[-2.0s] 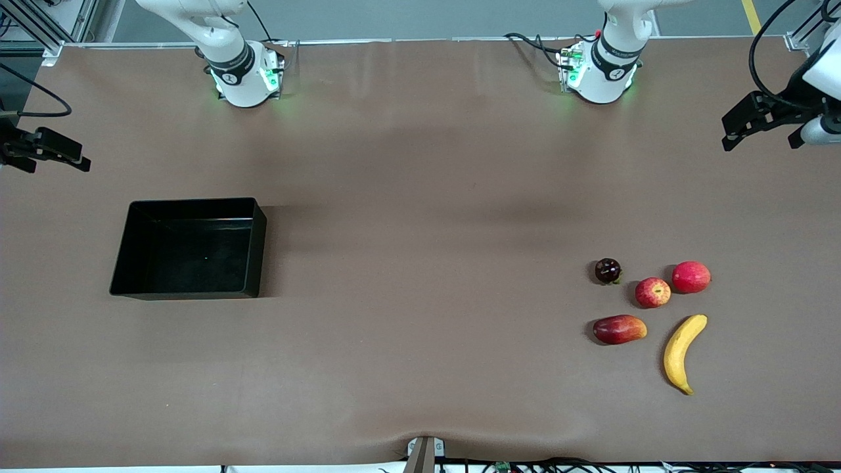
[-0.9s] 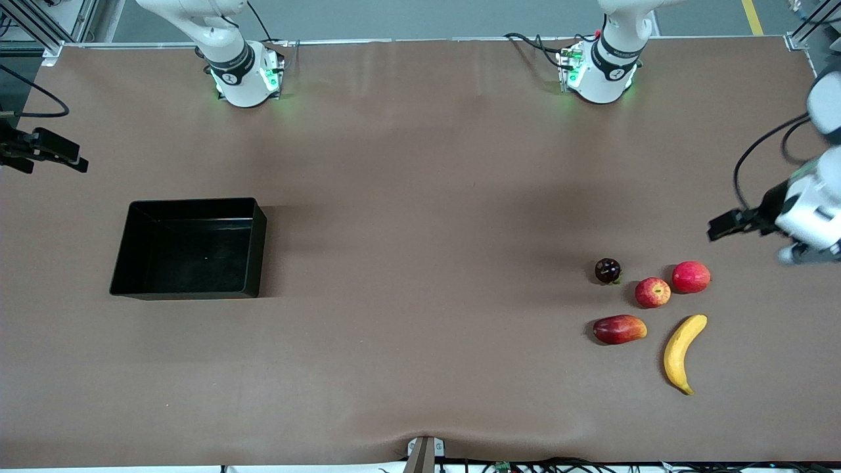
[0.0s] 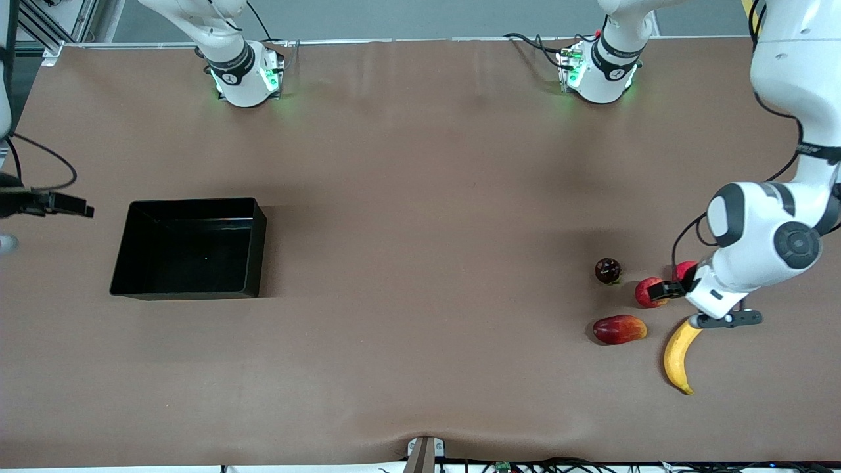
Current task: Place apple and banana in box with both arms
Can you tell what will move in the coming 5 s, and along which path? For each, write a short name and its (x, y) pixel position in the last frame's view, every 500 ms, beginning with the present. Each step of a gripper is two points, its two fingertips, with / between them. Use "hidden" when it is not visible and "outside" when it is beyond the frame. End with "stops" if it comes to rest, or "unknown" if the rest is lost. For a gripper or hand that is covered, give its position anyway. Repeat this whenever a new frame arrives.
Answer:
black box: (188, 248) (188, 248) (188, 248) (200, 247) (212, 246) (237, 246) (326, 246) (413, 247) (429, 255) stops
red-yellow apple: (653, 292) (653, 292) (654, 296) (647, 282) (640, 269) (628, 256) (596, 248) (553, 237) (500, 228) (475, 240) (465, 242)
robot's left gripper: (652, 298)/(689, 294) (638, 294)/(673, 291) (644, 297)/(670, 295) (667, 280)/(698, 281) (640, 262)/(672, 262) (613, 252)/(645, 250) (588, 242)/(620, 240) (540, 234)/(570, 231) (484, 222)/(511, 218) (462, 239)/(487, 233) (452, 242)/(476, 237)
robot's right gripper: (45, 211)/(89, 212) (76, 244)/(115, 244) (105, 251)/(137, 249) (124, 250)/(129, 250) (130, 246)/(132, 246) (172, 250)/(174, 250) (272, 249)/(274, 249) (346, 249)/(348, 249) (363, 253)/(377, 254) (326, 250)/(362, 253) (237, 246)/(277, 254)

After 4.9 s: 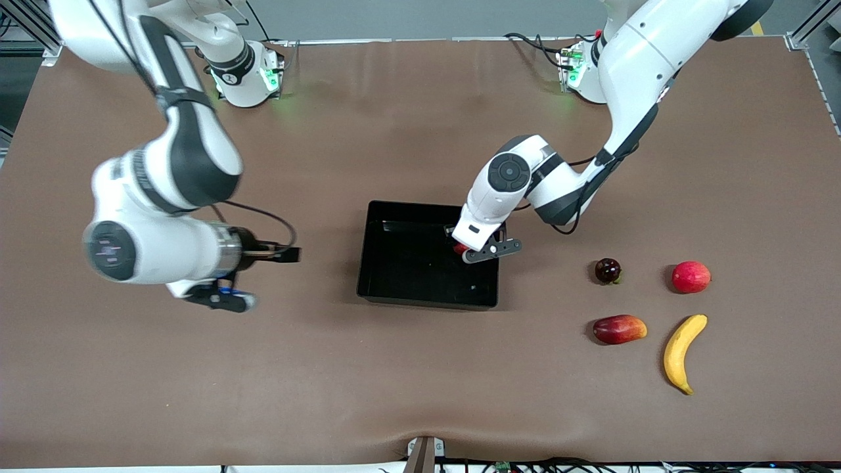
yellow banana: (681, 352) (681, 352) (681, 352) (681, 352) (681, 352) (681, 352) (681, 352) (684, 357) (675, 364) (599, 332) (479, 274)
robot's left gripper: (453, 242)/(477, 236) (450, 244)/(477, 238) (467, 256)/(503, 245) (565, 289)/(607, 283) (642, 307)/(684, 312) (663, 322)/(702, 338) (664, 331)/(692, 347) (677, 341)/(691, 349) (676, 345)/(692, 356) (586, 305)/(602, 311) (464, 254)/(479, 257)
robot's right gripper: (256, 245)/(295, 252) (113, 216)/(159, 222) (49, 184)/(99, 188) (40, 177)/(91, 177) (47, 167)/(100, 164) (35, 161)/(91, 159) stops

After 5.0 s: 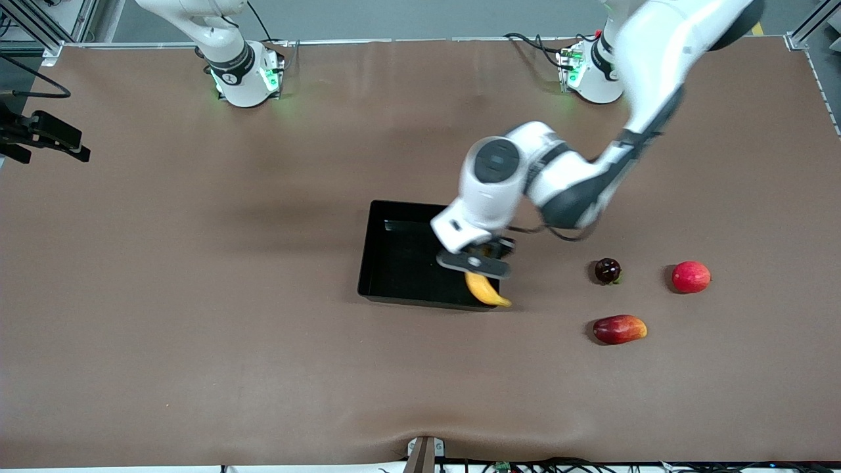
yellow banana: (481, 275) (422, 260) (416, 259) (411, 258) stops
robot's left gripper: (468, 256)/(483, 259) (409, 246)/(423, 248) (397, 251)/(411, 254) (397, 249)/(410, 252) (385, 249)/(413, 255) (436, 268)/(481, 267) (539, 264)/(590, 254) (643, 235)/(703, 230) (681, 190)/(741, 188) (691, 135)/(748, 134) (700, 129)/(758, 128)

